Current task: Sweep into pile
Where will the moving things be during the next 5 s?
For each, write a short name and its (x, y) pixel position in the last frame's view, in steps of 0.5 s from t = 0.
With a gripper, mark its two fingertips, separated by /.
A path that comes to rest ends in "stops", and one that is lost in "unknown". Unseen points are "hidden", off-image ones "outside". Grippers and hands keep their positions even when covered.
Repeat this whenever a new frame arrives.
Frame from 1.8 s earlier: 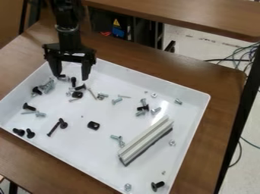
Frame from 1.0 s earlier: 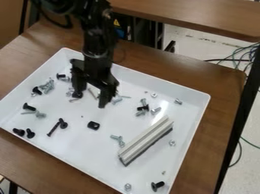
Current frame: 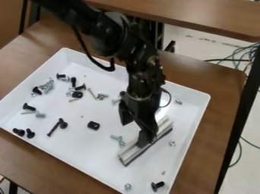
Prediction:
aluminium extrusion bar: (146, 141) (146, 141) (146, 141) (144, 139) (155, 137) (173, 131) (180, 124) (155, 113) (107, 95) (71, 85) (68, 84)
black oval T-nut: (77, 95) (77, 95) (77, 95) (77, 95) (77, 95) (77, 95) (77, 95) (75, 95) (66, 94) (50, 95) (42, 97)
black bolt: hidden hidden hidden hidden (143, 108) (143, 108) (143, 108) (143, 108) hidden hidden (53, 100)
silver bolt: (41, 115) (41, 115) (41, 115) (41, 115) (41, 115) (41, 115) (41, 115) (41, 115) (41, 115) (41, 115) (28, 122)
black bolt: (37, 91) (37, 91) (37, 91) (37, 91) (37, 91) (37, 91) (37, 91) (37, 91) (37, 91) (35, 93) (31, 95)
black bolt: (81, 87) (81, 87) (81, 87) (81, 87) (81, 87) (81, 87) (81, 87) (78, 87) (65, 86) (47, 85) (41, 86)
silver bolt: (117, 101) (117, 101) (117, 101) (117, 101) (117, 101) (117, 101) (117, 101) (117, 101) hidden hidden (46, 93)
black robot gripper: (123, 125)/(140, 147) (123, 131)/(140, 153) (127, 135)/(141, 153) (129, 136)/(139, 151) (141, 135)/(151, 149) (160, 129)/(171, 141) (168, 126)/(182, 134) (143, 116)/(157, 121) (95, 98)/(109, 102) (60, 88)/(73, 93) (56, 85)/(70, 91)

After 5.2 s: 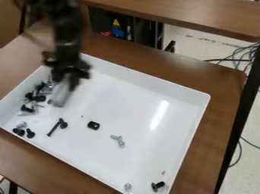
aluminium extrusion bar: (69, 83) (117, 110) (143, 145) (115, 129) (81, 113) (64, 105) (57, 94) (58, 86) (59, 79) (105, 102) (126, 129)
black oval T-nut: (93, 126) (93, 126) (93, 126) hidden hidden hidden hidden hidden hidden (37, 97) (37, 97)
black oval T-nut: (40, 98) (40, 98) (40, 98) (40, 98) (40, 98) (40, 98) (33, 93) stops
long black screw: (53, 129) (53, 129) (53, 129) (53, 129) (52, 130) (39, 125) (28, 124) stops
black bolt: (63, 124) (63, 124) (63, 124) (62, 122) (61, 119) hidden hidden hidden (34, 98) stops
silver bolt: (116, 138) hidden (116, 138) hidden hidden hidden hidden hidden hidden (46, 90) (46, 90)
silver hex nut: (122, 144) (122, 144) (122, 144) hidden hidden hidden hidden hidden hidden (45, 97) (45, 97)
black bolt: (53, 100) (54, 100) (55, 100) (55, 100) (55, 100) hidden hidden hidden hidden (52, 85) (52, 85)
black bolt: (30, 96) (30, 96) (30, 96) (30, 96) (30, 96) (30, 96) (31, 92) stops
black bolt: (41, 86) (41, 86) (41, 86) (41, 86) (41, 86) (40, 86) (39, 83) hidden hidden (48, 79) (48, 79)
black bolt: hidden (56, 77) (56, 77) (56, 77) (56, 77) hidden hidden hidden hidden (64, 72) (64, 72)
silver bolt: (46, 93) (46, 93) (46, 93) (46, 93) (46, 93) hidden hidden hidden hidden (40, 88) (40, 88)
black robot gripper: (57, 84)/(71, 91) (106, 113)/(119, 120) (130, 147)/(144, 157) (102, 132)/(115, 141) (69, 114)/(81, 124) (54, 104)/(63, 115) (47, 92)/(55, 104) (47, 86)/(57, 96) (47, 79)/(60, 89) (92, 106)/(105, 114) (113, 132)/(127, 141)

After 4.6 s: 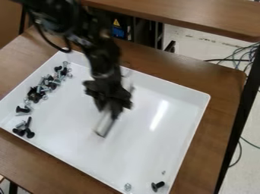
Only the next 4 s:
aluminium extrusion bar: (115, 107) (129, 134) (129, 147) (106, 138) (86, 127) (69, 118) (55, 108) (49, 101) (48, 98)
silver hex nut: (128, 187) (125, 186) (122, 184) (118, 181) stops
silver bolt: (21, 125) (21, 125) (21, 125) (21, 125) (21, 125) (21, 125) (20, 124) (13, 123) (3, 122)
black robot gripper: (101, 111)/(114, 119) (116, 137)/(130, 147) (116, 150)/(130, 160) (93, 140)/(107, 151) (73, 127)/(85, 139) (57, 117)/(68, 129) (44, 107)/(54, 119) (35, 103)/(47, 113) (25, 104)/(44, 113)

